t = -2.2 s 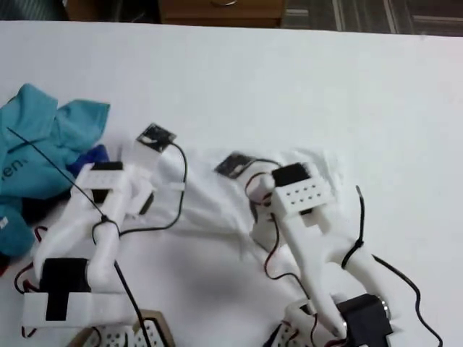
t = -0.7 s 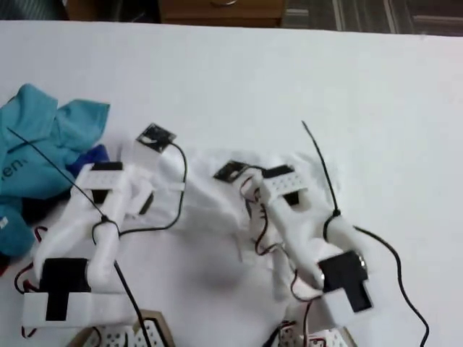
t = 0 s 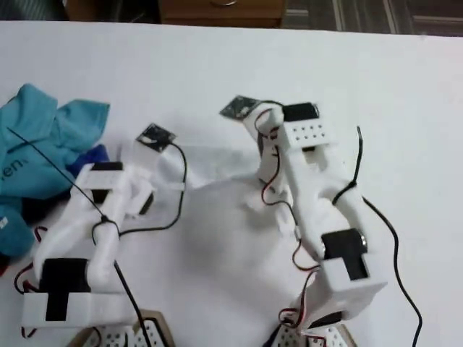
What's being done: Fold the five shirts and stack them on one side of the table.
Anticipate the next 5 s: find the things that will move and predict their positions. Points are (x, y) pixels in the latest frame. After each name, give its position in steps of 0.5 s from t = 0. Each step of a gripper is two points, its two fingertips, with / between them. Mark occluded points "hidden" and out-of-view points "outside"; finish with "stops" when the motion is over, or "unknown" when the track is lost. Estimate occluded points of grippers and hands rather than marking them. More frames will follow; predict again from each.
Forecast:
right gripper: (268, 186)/(274, 184) (265, 170)/(272, 168) (265, 168)/(274, 164) (265, 165)/(276, 161) (265, 157)/(278, 152) (250, 152)/(264, 146) (226, 165)/(241, 156) (222, 185)/(232, 178) (220, 184)/(226, 180) (242, 218)/(248, 215) (252, 229)/(262, 223)

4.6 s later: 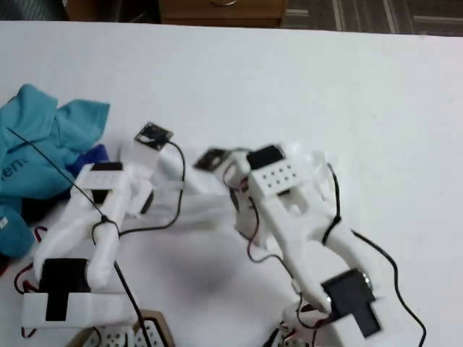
white shirt: (231, 186) (231, 186) (231, 186) (230, 184) (229, 178) (228, 177) (228, 176) (228, 177) stops
left gripper: (140, 200)/(146, 202) (140, 200)/(146, 202) (140, 200)/(146, 202) (140, 200)/(146, 202) (140, 200)/(146, 202) (140, 200)/(146, 202) (140, 200)/(146, 202) (139, 198)/(145, 200) (132, 187)/(137, 189) (90, 196)/(96, 197) (77, 199)/(83, 200)
right gripper: (248, 227)/(254, 223) (253, 230)/(264, 223) (257, 224)/(263, 221) (275, 194)/(281, 191) (280, 142)/(286, 140) (290, 135)/(296, 133) (296, 136)/(302, 135) (285, 167)/(294, 165) (293, 171)/(304, 167) (235, 171)/(244, 165) (214, 183)/(222, 177)

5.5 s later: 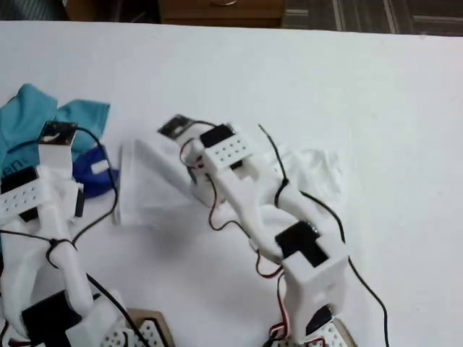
left gripper: (72, 200)/(77, 201) (69, 202)/(75, 203) (125, 200)/(131, 202) (134, 209)/(139, 211) (142, 217)/(148, 220) (148, 202)/(154, 205) (154, 181)/(160, 184) stops
right gripper: (204, 198)/(211, 193) (187, 204)/(193, 199) (269, 142)/(279, 139) (279, 147)/(292, 143) (289, 152)/(305, 148) (291, 157)/(307, 154) (292, 163)/(305, 160) (300, 150)/(317, 147) (301, 161)/(312, 159) (301, 159)/(310, 156) (301, 151)/(313, 149)

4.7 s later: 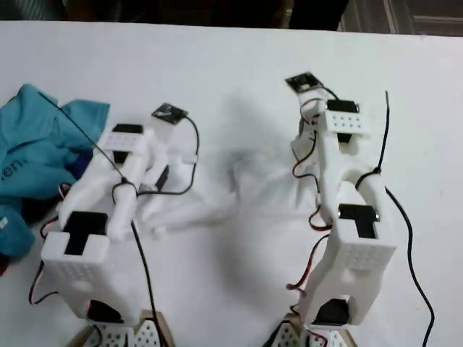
teal shirt: (41, 153) (41, 153) (41, 153) (41, 153) (41, 153) (41, 153) (41, 153) (36, 146) stops
dark blue shirt: (90, 173) (90, 173) (90, 173) (90, 173) (88, 174) (86, 175) (84, 176) (52, 177) (41, 179) stops
left gripper: (155, 183)/(161, 186) (155, 183)/(161, 186) (155, 183)/(161, 186) (155, 183)/(161, 186) (134, 181)/(140, 183) (113, 179)/(119, 180) (93, 176)/(98, 178) (44, 173)/(49, 174) (56, 165)/(75, 171) (92, 170)/(119, 178) (116, 187)/(141, 192)
right gripper: (300, 154)/(310, 152) (301, 150)/(315, 147) (294, 154)/(304, 151) (287, 158)/(293, 155) (297, 150)/(303, 148) (307, 143)/(313, 141) (317, 135)/(323, 134) (311, 163)/(318, 162) (322, 183)/(328, 182) (331, 189)/(336, 188) (331, 189)/(336, 188)

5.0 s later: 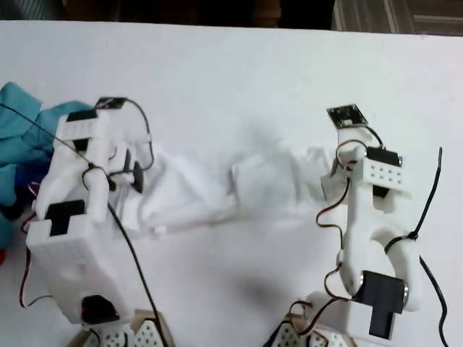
white shirt: (224, 185) (223, 184) (198, 184) (194, 181) (219, 178) (236, 180) (240, 182) (241, 182) (240, 183) (240, 187) (241, 190)
left gripper: (116, 187)/(141, 192) (128, 189)/(134, 191) (95, 189)/(101, 190) (109, 166)/(115, 168) (200, 166)/(205, 169) (255, 172)/(260, 177) (271, 176)/(280, 185) (255, 171)/(266, 180) (235, 175)/(240, 179) (246, 187)/(251, 191) (214, 175)/(219, 179)
right gripper: (331, 189)/(336, 188) (331, 189)/(336, 188) (331, 191)/(337, 190) (352, 210)/(357, 210) (353, 213)/(359, 213) (353, 213)/(359, 214) (353, 213)/(359, 214) (353, 213)/(359, 214) (353, 213)/(359, 214) (353, 213)/(359, 214) (339, 199)/(347, 199)

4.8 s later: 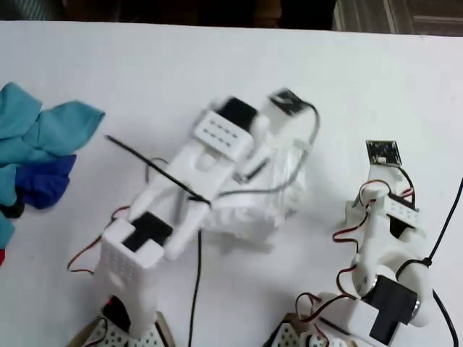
white shirt: (241, 190) (241, 191) (240, 191) (240, 191) (240, 190) (242, 188) (245, 184) (249, 175) (251, 174) stops
left gripper: (241, 176)/(246, 180) (173, 175)/(178, 178) (117, 177)/(123, 179) (113, 188)/(119, 189) stops
right gripper: (353, 213)/(359, 214) (318, 179)/(329, 176) (286, 151)/(302, 145) (270, 150)/(288, 143) (271, 153)/(277, 150) (272, 145)/(278, 142) (273, 141)/(279, 138) (279, 125)/(285, 123) (285, 125)/(294, 122) (291, 125)/(303, 121) (293, 131)/(308, 127)

